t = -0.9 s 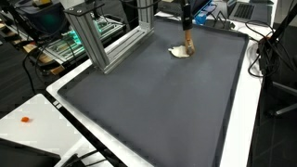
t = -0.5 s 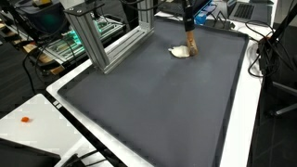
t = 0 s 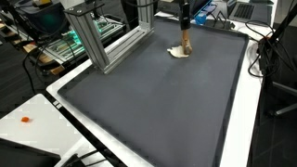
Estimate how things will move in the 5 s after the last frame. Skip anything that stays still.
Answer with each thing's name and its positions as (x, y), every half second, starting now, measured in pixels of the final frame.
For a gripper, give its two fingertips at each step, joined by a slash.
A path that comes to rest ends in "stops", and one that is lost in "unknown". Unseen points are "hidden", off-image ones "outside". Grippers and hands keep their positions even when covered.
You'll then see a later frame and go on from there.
wooden roller: (186, 43) (176, 43) (168, 45) (165, 45) (165, 34) (160, 19) (153, 11) (146, 7) (140, 9) (138, 10) (137, 11)
robot gripper: (185, 29)/(185, 26) (176, 29)/(176, 26) (169, 31)/(170, 27) (165, 31)/(166, 28) (162, 15)/(166, 12) outside outside outside outside outside outside

